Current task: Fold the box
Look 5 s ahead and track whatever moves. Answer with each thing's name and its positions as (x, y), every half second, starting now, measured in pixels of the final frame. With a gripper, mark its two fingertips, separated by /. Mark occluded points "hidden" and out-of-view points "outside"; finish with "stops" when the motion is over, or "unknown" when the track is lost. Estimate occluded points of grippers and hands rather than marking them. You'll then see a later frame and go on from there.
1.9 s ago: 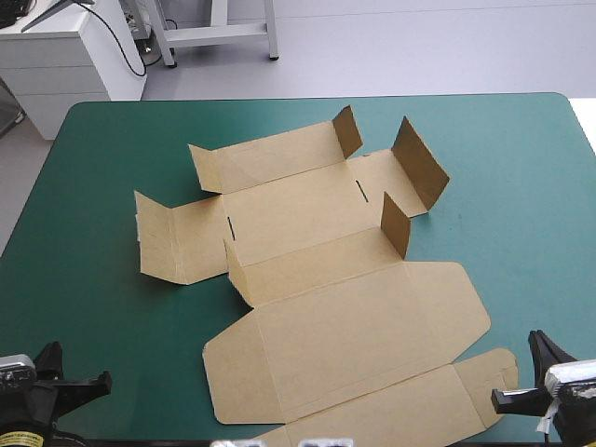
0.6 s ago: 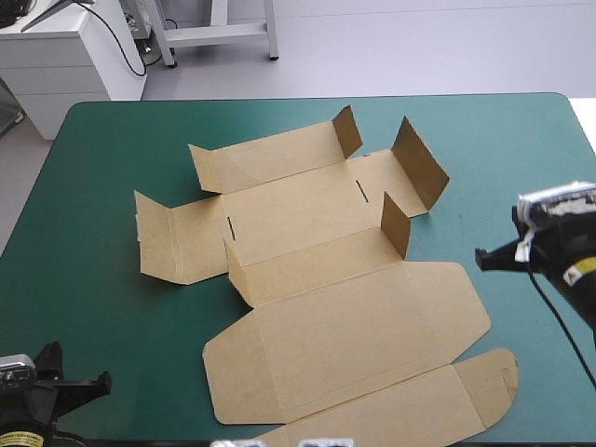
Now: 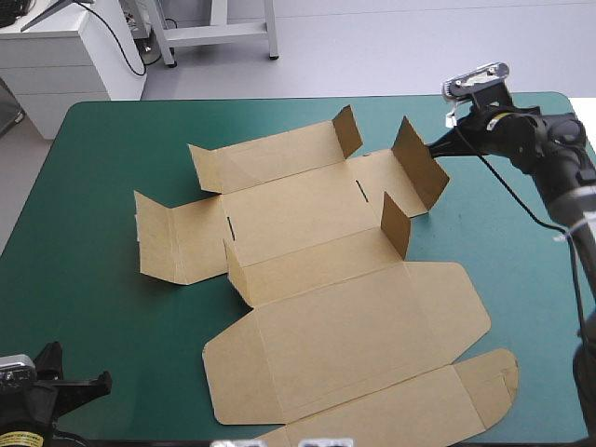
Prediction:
brown cardboard box: (326, 284) (326, 284) (326, 284) (322, 287) (311, 294) (301, 301) (287, 305) (279, 307) (283, 307) (284, 303) (284, 300)
left gripper: (54, 343)/(59, 343) (54, 343)/(59, 343) (54, 342)/(59, 342) (54, 341)/(59, 341) (54, 340)/(58, 340) (53, 340)/(58, 340) (53, 340)/(58, 340) (52, 340)/(57, 340) (51, 340)/(55, 340) (50, 339)/(55, 339) (45, 320)/(51, 320)
right gripper: (453, 129)/(459, 128) (433, 145)/(449, 143) (422, 167)/(440, 165) (399, 183)/(412, 182) (339, 176)/(348, 173) (279, 168)/(284, 164) (233, 178)/(236, 174) (208, 189)/(211, 184) (211, 189)/(214, 184) (227, 181)/(232, 172) (268, 167)/(277, 154)

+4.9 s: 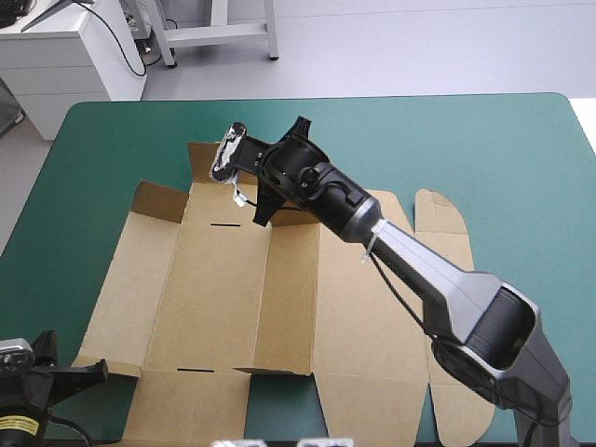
brown cardboard box: (284, 300) (284, 300) (284, 300) (284, 300) (284, 300) (284, 300) (284, 300) (287, 300) (289, 294) (291, 269) (289, 281)
left gripper: (48, 332)/(54, 332) (33, 280)/(40, 280) (50, 265)/(57, 267) (84, 263)/(88, 268) (91, 268)/(93, 275) (94, 287)/(92, 293) (123, 296)/(107, 302) (136, 296)/(123, 300) (145, 278)/(138, 281) (163, 204)/(157, 205) (204, 177)/(200, 176)
right gripper: (253, 172)/(262, 157) (320, 149)/(335, 140) (408, 209)/(426, 203) (467, 273)/(486, 268) (489, 320)/(502, 317) (491, 345)/(498, 343) (490, 348)/(496, 346) (490, 348)/(496, 346) (490, 348)/(496, 347) (491, 352)/(497, 350) (492, 358)/(498, 356)

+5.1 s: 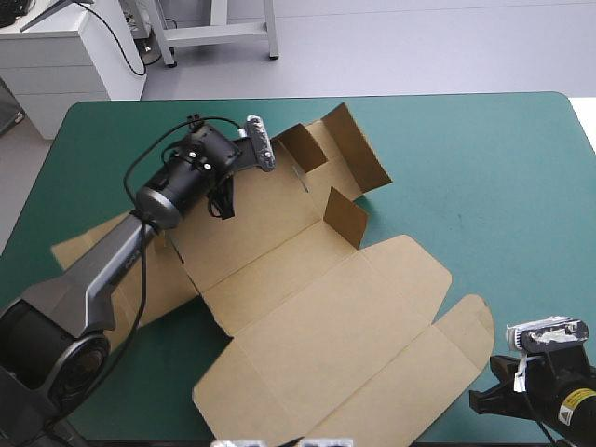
brown cardboard box: (287, 286) (298, 280) (309, 283) (321, 286) (330, 289) (330, 289) (329, 291) (330, 295) stops
left gripper: (216, 172)/(212, 170) (264, 160)/(263, 157) (277, 165)/(277, 166) (289, 170)/(289, 176) (299, 174)/(299, 183) (299, 174)/(299, 183) (300, 175)/(300, 184) (304, 176)/(304, 185) stops
right gripper: (492, 359)/(498, 357) (492, 359)/(498, 357) (491, 317)/(497, 315) (490, 275)/(496, 273) (479, 214)/(485, 213) (463, 153)/(465, 156) (440, 176)/(441, 180) (431, 231)/(432, 236) (425, 232)/(428, 235) (408, 234)/(437, 209) (392, 234)/(426, 214)

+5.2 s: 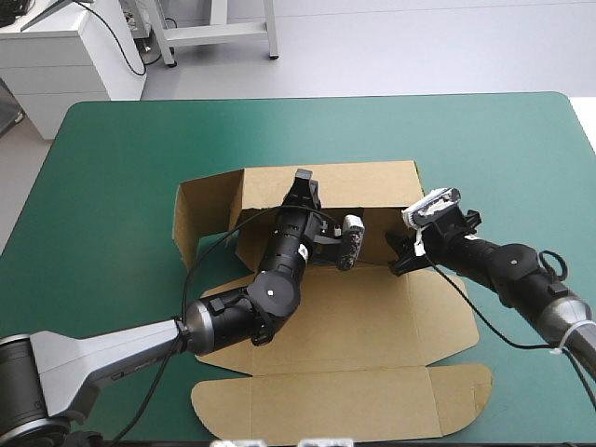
brown cardboard box: (331, 297) (337, 297) (344, 297) (348, 294) (345, 281) (347, 281) (347, 281) (354, 288) (349, 298) (344, 301) (350, 298)
left gripper: (305, 177)/(305, 186) (305, 178)/(306, 194) (304, 180)/(306, 202) (306, 188)/(308, 215) (317, 222)/(317, 249) (267, 207)/(275, 212) (162, 158)/(164, 162) (128, 190)/(128, 195) (124, 203)/(124, 208) (126, 200)/(126, 205) (129, 196)/(129, 202)
right gripper: (386, 235)/(422, 216) (391, 228)/(423, 214) (397, 221)/(423, 211) (399, 212)/(419, 206) (391, 193)/(401, 190) (399, 188)/(408, 185) (398, 187)/(407, 184) (411, 174)/(420, 172) (422, 186)/(431, 184) (417, 198)/(426, 196) (411, 195)/(421, 193)

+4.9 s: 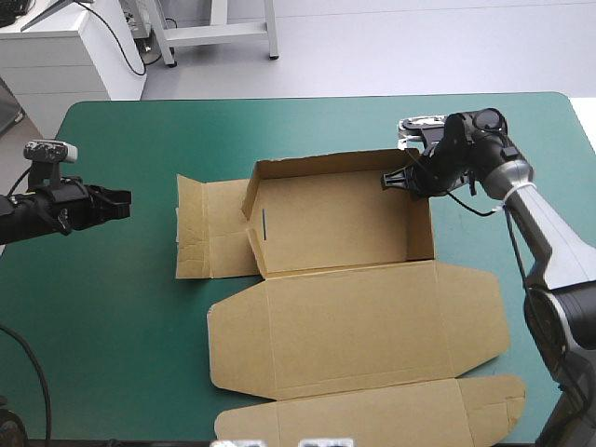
brown cardboard box: (350, 299) (348, 295) (348, 292) (348, 292) (344, 292) (339, 290) (341, 287) stops
right gripper: (412, 196)/(421, 194) (408, 192)/(420, 190) (400, 183)/(432, 179) (399, 196)/(440, 191) (400, 214)/(430, 209) (403, 217)/(420, 212) (400, 209)/(421, 204) (398, 201)/(427, 195) (399, 196)/(442, 192) (394, 205)/(431, 203) (402, 208)/(415, 204)

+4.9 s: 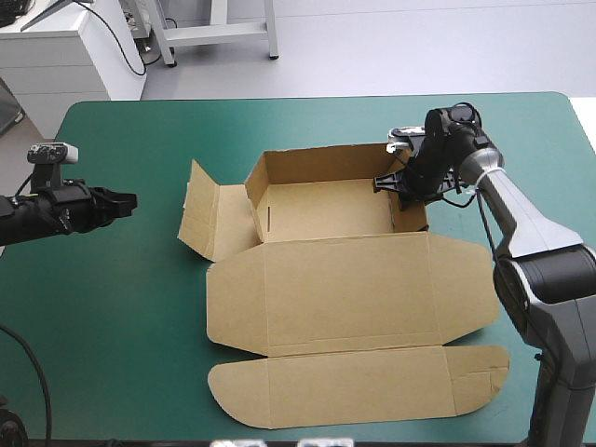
brown cardboard box: (344, 283) (342, 281) (356, 251) (346, 248) (353, 243) (372, 239) (374, 243) (376, 246) (380, 249) (380, 246) (374, 238)
left gripper: (137, 198)/(137, 204) (133, 199)/(133, 205) (131, 197)/(131, 202) (160, 202)/(160, 208) (202, 196)/(202, 202) (240, 181)/(238, 191) (250, 176)/(243, 193) (259, 171)/(247, 195) (261, 165)/(250, 190) (262, 162)/(253, 183) (267, 162)/(258, 179)
right gripper: (402, 208)/(416, 204) (408, 198)/(419, 194) (431, 162)/(441, 159) (425, 157)/(435, 154) (426, 152)/(436, 149) (431, 150)/(442, 147) (432, 151)/(442, 149) (433, 153)/(443, 150) (426, 150)/(436, 147) (416, 145)/(427, 142) (410, 139)/(421, 136)

